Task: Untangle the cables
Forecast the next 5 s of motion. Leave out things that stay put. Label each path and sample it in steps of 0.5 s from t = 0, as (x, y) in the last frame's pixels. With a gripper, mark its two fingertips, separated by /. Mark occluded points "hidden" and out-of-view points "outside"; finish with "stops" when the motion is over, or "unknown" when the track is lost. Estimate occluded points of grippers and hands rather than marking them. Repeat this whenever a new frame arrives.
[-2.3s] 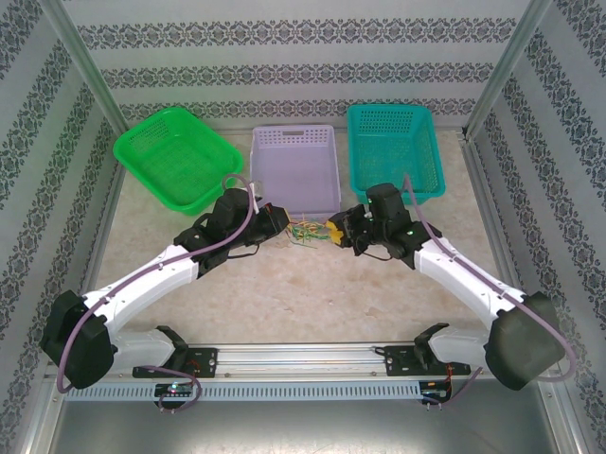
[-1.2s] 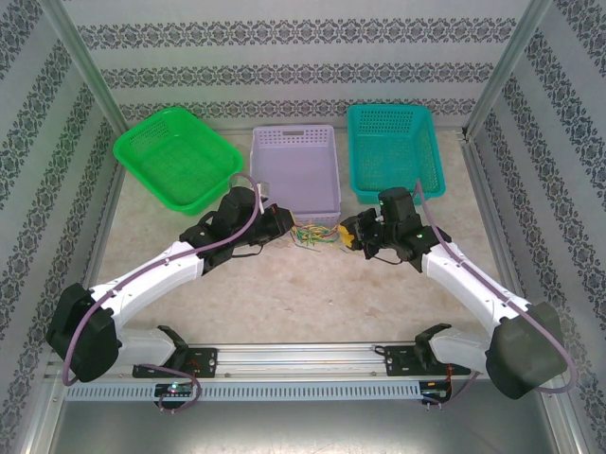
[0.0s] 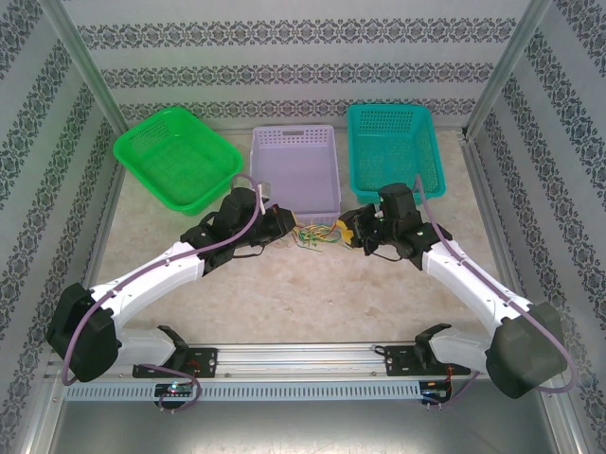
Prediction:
multicolored cable bundle: (315, 234) (314, 227) (316, 226) (317, 227) (319, 227) (320, 228) (321, 231) (322, 245) (319, 254) (313, 249) (308, 246)
dark green cable: (318, 236) (317, 227) (320, 226) (321, 227) (322, 227) (323, 228) (324, 231) (329, 243) (328, 248) (323, 241) (320, 236)
yellow cable: (313, 232) (312, 226) (314, 225) (315, 226) (317, 226) (318, 227) (319, 231) (320, 245) (318, 253) (313, 249) (308, 246)
green and yellow cable: (314, 236) (313, 228) (316, 227) (317, 228) (318, 228) (319, 229) (320, 233) (320, 247) (318, 255) (312, 251) (307, 248)
robot's left gripper: (294, 221)/(295, 220) (292, 218)/(293, 217) (294, 219)/(295, 218) (295, 220)/(295, 218) (296, 221)/(297, 219) (297, 220)/(298, 219) (299, 220)/(300, 219) (280, 240)/(292, 227) (318, 236)/(331, 232) (318, 241)/(328, 241) (306, 237)/(321, 239)
robot's right gripper: (337, 224)/(340, 232) (335, 236)/(337, 244) (342, 210)/(345, 217) (341, 216)/(344, 222) (341, 222)/(345, 230) (347, 219)/(350, 227) (344, 222)/(344, 223) (352, 241)/(352, 241) (342, 234)/(342, 235) (338, 225)/(338, 225) (337, 224)/(337, 224)

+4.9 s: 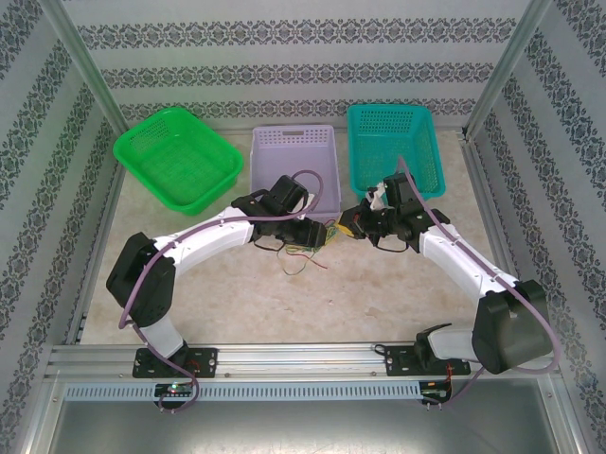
multicolored cable bundle: (309, 246) (307, 248) (306, 249) (298, 250) (286, 250) (275, 251) (270, 254) (267, 259) stops
dark green cable: (320, 236) (320, 236) (320, 236) (328, 227) (342, 213) (355, 199) (343, 202) (325, 208) (318, 210) (317, 209) (310, 213)
yellow cable: (309, 246) (308, 248) (306, 249) (298, 250) (286, 250) (273, 251) (269, 254) (267, 259) stops
green and yellow cable: (308, 248) (307, 249) (305, 250) (299, 250) (288, 250) (278, 249) (274, 253) (272, 257) stops
robot's left gripper: (307, 238)/(322, 240) (306, 235)/(323, 237) (307, 227)/(321, 232) (310, 236)/(318, 239) (304, 244)/(304, 244) (284, 243)/(284, 243) (273, 209)/(294, 212) (316, 185)/(325, 166) (326, 195)/(331, 177) (322, 199)/(325, 187) (317, 173)/(317, 173)
robot's right gripper: (337, 224)/(337, 225) (336, 222)/(336, 223) (332, 220)/(333, 221) (329, 216)/(329, 216) (354, 193)/(354, 193) (380, 182)/(380, 182) (364, 201)/(364, 201) (336, 199)/(337, 198) (332, 200)/(332, 199) (329, 203)/(329, 202) (318, 206)/(318, 206)

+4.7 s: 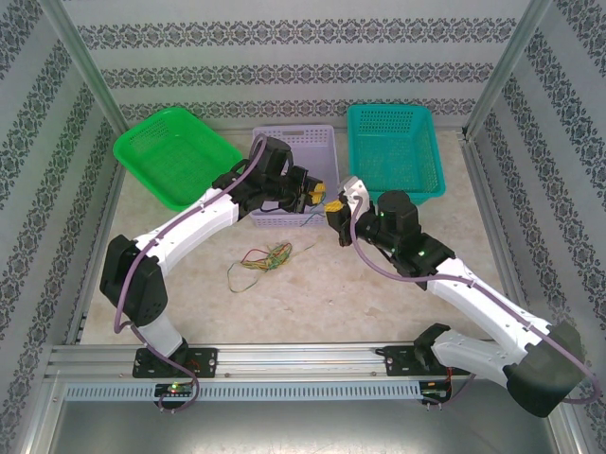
dark green cable: (316, 209) (305, 216) (295, 225) (296, 223) (303, 222) (296, 226) (289, 230) (287, 228) (291, 219) (288, 222) (285, 224)
robot's left gripper: (322, 193)/(323, 190) (312, 170)/(312, 170) (302, 180)/(302, 180) (281, 162)/(301, 161) (282, 202)/(297, 181) (294, 195)/(298, 186) (287, 165)/(287, 165) (255, 152)/(278, 146) (278, 193)/(290, 183) (292, 203)/(299, 196) (281, 184)/(282, 183)
robot's right gripper: (325, 209)/(325, 208) (310, 205)/(310, 205) (298, 218)/(298, 218) (302, 219)/(303, 219) (308, 216)/(309, 216) (303, 222)/(303, 222) (289, 220)/(289, 220) (296, 219)/(296, 219) (296, 210)/(297, 210) (296, 209)/(296, 209) (294, 205)/(305, 204)

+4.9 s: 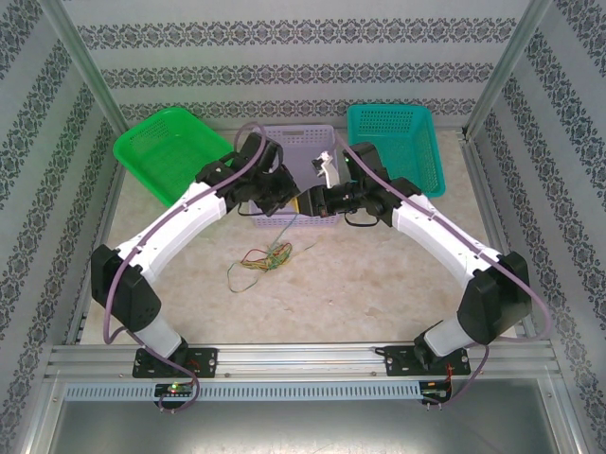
multicolored cable bundle: (265, 261) (265, 261) (265, 261) (265, 261) (265, 261) (265, 254) (299, 233) (305, 232) (311, 232) (315, 227) (316, 226)
dark green cable: (285, 224) hidden hidden (203, 164) stops
yellow cable: (266, 261) (266, 261) (266, 261) (266, 261) (266, 261) (266, 255) (299, 232) (306, 232) (312, 232) (316, 227) (317, 226)
green and yellow cable: (272, 259) (272, 259) (272, 259) (272, 259) (272, 259) (272, 253) (304, 228) (309, 228) (314, 229) (317, 224) (318, 223)
robot's left gripper: (294, 195)/(295, 195) (189, 126)/(189, 125) (196, 160)/(209, 148) (254, 249)/(266, 244) (264, 257)/(274, 256) (273, 251)/(273, 251) (300, 227)/(300, 227) (310, 228)/(310, 228) (312, 230)/(312, 230) stops
robot's right gripper: (295, 207)/(300, 206) (304, 200)/(317, 199) (313, 221)/(328, 220) (317, 245)/(331, 247) (321, 249)/(335, 250) (323, 251)/(337, 253) (326, 226)/(337, 235) (330, 222)/(336, 230) (331, 218)/(334, 229) stops

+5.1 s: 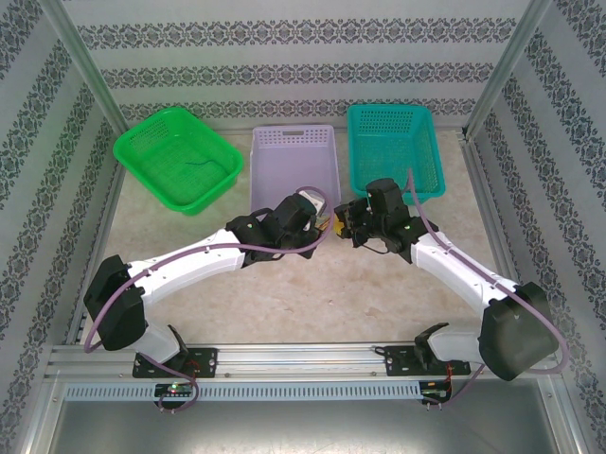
multicolored cable bundle: (316, 226) (320, 228) (324, 230) (328, 229) (330, 225) (330, 225) (326, 225) (326, 223) (329, 219) (346, 222) (370, 230)
yellow cable: (317, 226) (321, 228) (325, 230) (327, 230) (328, 225) (326, 227) (318, 230) (318, 228) (323, 222) (297, 219) (266, 204)
green and yellow cable: (318, 223) (321, 225) (325, 228) (328, 227) (330, 224) (330, 227) (326, 229) (326, 227) (326, 224) (305, 220) (282, 202)
robot's left gripper: (313, 233)/(313, 233) (313, 233)/(313, 233) (312, 237)/(313, 237) (316, 237)/(317, 237) (306, 229)/(315, 235) (308, 212)/(324, 213) (329, 222)/(346, 220) (328, 223)/(343, 220) (328, 224)/(329, 224) (272, 222)/(272, 222) (222, 217)/(222, 217)
robot's right gripper: (331, 216)/(332, 223) (331, 215)/(334, 229) (338, 215)/(340, 230) (330, 223)/(331, 230) (354, 219)/(354, 220) (357, 215)/(357, 216) (351, 211)/(352, 212) (350, 206)/(350, 206) (347, 205)/(347, 205) (367, 210)/(367, 211) (410, 220)/(410, 220)

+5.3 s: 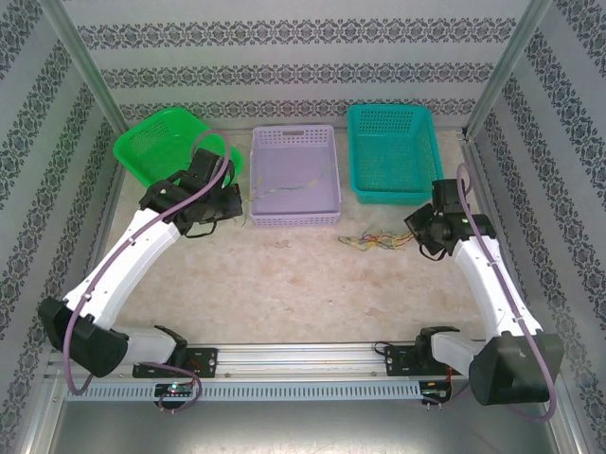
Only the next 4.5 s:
multicolored cable bundle: (377, 241) (372, 254) stops
yellow cable: (266, 193) (282, 176) (298, 172) (301, 178) (307, 182) (313, 187) (319, 191) (294, 188) (292, 195) (295, 199)
green and yellow cable: (282, 190) (317, 160) (335, 162) (339, 162) (335, 149) (330, 135) (326, 122) (285, 156) (276, 162) (268, 167)
robot's left gripper: (232, 205)/(232, 205) (267, 186)/(268, 186) (289, 182)/(289, 182) (292, 187)/(293, 186) (291, 173)/(291, 173) (302, 147)/(303, 147) (294, 153)/(294, 153) (257, 157)/(262, 149) (247, 163)/(258, 151) (246, 184)/(259, 173)
robot's right gripper: (415, 229)/(415, 229) (388, 207)/(398, 216) (312, 178)/(331, 169) (293, 158)/(301, 152) (338, 159)/(338, 159) (353, 219)/(353, 220) (344, 223)/(344, 223) (325, 203)/(326, 203) (323, 194)/(324, 195) (335, 173)/(350, 182)

